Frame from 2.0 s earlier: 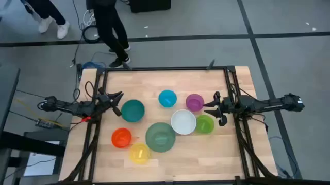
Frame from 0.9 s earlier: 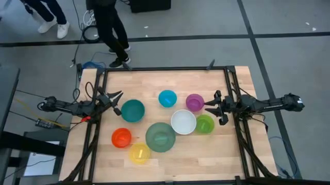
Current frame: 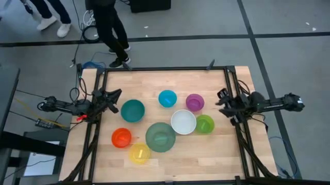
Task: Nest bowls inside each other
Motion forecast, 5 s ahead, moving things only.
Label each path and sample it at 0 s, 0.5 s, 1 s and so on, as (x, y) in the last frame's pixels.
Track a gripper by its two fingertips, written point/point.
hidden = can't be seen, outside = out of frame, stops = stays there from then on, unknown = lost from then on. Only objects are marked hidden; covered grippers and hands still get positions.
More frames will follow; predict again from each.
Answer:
robot's left gripper: (121, 90)/(122, 91) (122, 91)/(122, 93) (124, 93)/(125, 95) (123, 107)/(123, 109) (126, 109)/(126, 111) (128, 110)/(128, 112) (124, 116)/(124, 118) (124, 120)/(123, 122) (124, 121)/(123, 123) (126, 119)/(125, 124) (128, 117)/(126, 121)
robot's right gripper: (218, 109)/(215, 104) (206, 98)/(205, 95) (193, 98)/(193, 94) (174, 101)/(177, 96) (177, 111)/(179, 107) (185, 130)/(187, 125) (185, 130)/(187, 126) (185, 130)/(187, 125) stops

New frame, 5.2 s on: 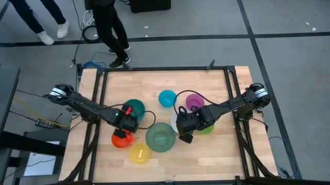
teal bowl: (134, 110) (147, 112) (156, 123) (158, 128) (160, 134) (161, 136) (161, 137) stops
white bowl: (184, 122) (184, 122) (184, 122) (184, 122) (184, 122) (184, 122) (184, 122) (184, 122) (184, 122) (188, 121) (177, 129)
lime green bowl: (204, 124) (204, 124) (204, 124) (204, 124) (204, 124) (204, 124) (204, 124) (204, 124) (204, 124) (209, 126) (211, 126)
robot's left gripper: (130, 118)/(129, 121) (147, 123)/(147, 123) (150, 136)/(150, 136) (152, 136)/(150, 138) (153, 139)/(151, 142) (155, 137)/(152, 141) (156, 129)/(152, 135) (144, 112)/(142, 120) (133, 111)/(132, 119) (130, 107)/(129, 114) (121, 99)/(122, 107)
robot's right gripper: (184, 127)/(186, 123) (191, 114)/(194, 110) (197, 111)/(201, 108) (197, 111)/(201, 107) (196, 112)/(200, 108) (195, 111)/(198, 108) (192, 119)/(195, 115) (188, 135)/(189, 131) (186, 136)/(186, 130) (188, 134)/(188, 131) (173, 136)/(173, 136)

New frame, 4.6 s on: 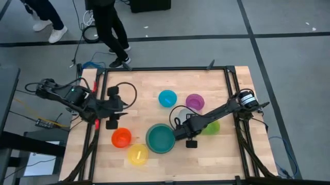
white bowl: (189, 120) (175, 131) (160, 141) (161, 140) (161, 138) stops
robot's left gripper: (128, 105)/(128, 112) (121, 99)/(122, 107) (120, 99)/(122, 106) (119, 99)/(120, 106) (119, 99)/(120, 106) (119, 98)/(120, 105) (119, 98)/(121, 105) (120, 98)/(122, 105) (120, 98)/(122, 105) (117, 103)/(119, 110) (113, 106)/(115, 113)
robot's right gripper: (190, 133)/(190, 132) (166, 140)/(166, 140) (164, 150)/(163, 147) (162, 141)/(162, 135) (168, 149)/(167, 145) (166, 151)/(165, 147) (162, 147)/(162, 144) (164, 151)/(164, 150) (165, 150)/(165, 150) (188, 126)/(188, 126) (210, 131)/(212, 128)

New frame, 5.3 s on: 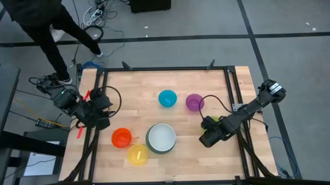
lime green bowl: (211, 125) (212, 127) (202, 129) (170, 132) (164, 136) stops
orange bowl: (122, 138) (122, 138) (122, 138) (122, 138) (122, 138) (122, 138) (122, 138) (120, 136) (138, 127) (152, 127) (156, 132)
robot's left gripper: (113, 105)/(115, 111) (114, 103)/(116, 110) (114, 101)/(117, 108) (116, 99)/(119, 106) (116, 100)/(118, 107) (116, 134)/(115, 141) (118, 144)/(117, 151) (120, 145)/(119, 146) (131, 136)/(131, 136) (155, 141)/(155, 141) (159, 144)/(157, 149)
robot's right gripper: (207, 135)/(211, 131) (207, 136)/(210, 133) (200, 140)/(200, 140) (163, 143)/(163, 143) (163, 148)/(164, 143) (191, 122)/(193, 118) (192, 122)/(195, 118) (193, 124)/(195, 120) (191, 118)/(193, 115) (191, 115)/(194, 112) (192, 115)/(194, 112)

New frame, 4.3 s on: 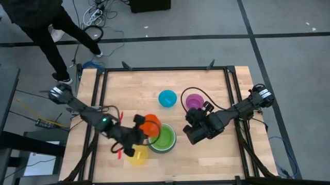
orange bowl: (150, 125) (155, 130) (159, 135) (162, 138) stops
blue bowl: (168, 99) (168, 99) (168, 99) (168, 99) (168, 99) (168, 99) (161, 105) (162, 131) (162, 136) stops
robot's left gripper: (148, 137)/(148, 137) (157, 142)/(157, 145) (159, 143)/(157, 149) (147, 124)/(145, 131) (135, 117)/(134, 123) (135, 119)/(134, 125) (128, 120)/(128, 126) (128, 122)/(128, 128) (127, 122)/(127, 128) (126, 137)/(126, 142) (132, 141)/(133, 146)
robot's right gripper: (190, 116)/(193, 112) (192, 115)/(194, 112) (192, 115)/(194, 112) (171, 101)/(173, 98) (161, 105)/(163, 102) (162, 106)/(164, 104) (159, 114)/(159, 114) (162, 143)/(162, 141) (160, 148)/(160, 143) (175, 134)/(176, 129) (188, 128)/(190, 123)

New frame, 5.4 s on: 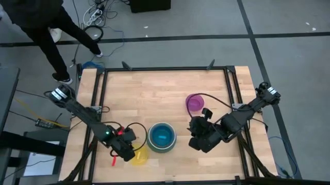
yellow bowl: (138, 155) (142, 149) (146, 143) (151, 139) (159, 136) (162, 138) stops
robot's left gripper: (132, 144)/(134, 148) (135, 147)/(135, 148) (137, 143)/(137, 143) (153, 123)/(153, 123) (160, 124)/(160, 125) (161, 126)/(162, 130) (159, 127)/(160, 131) (155, 114)/(156, 119) (134, 102)/(137, 107) (131, 106)/(133, 112) (130, 106)/(133, 112)
robot's right gripper: (188, 129)/(190, 124) (188, 129)/(190, 124) (188, 127)/(190, 122) (188, 125)/(190, 120) (188, 125)/(190, 120) (188, 125)/(190, 120) (190, 125)/(192, 120) (190, 109)/(193, 106) (184, 102)/(187, 100) (186, 107)/(189, 104) (186, 108)/(189, 106)

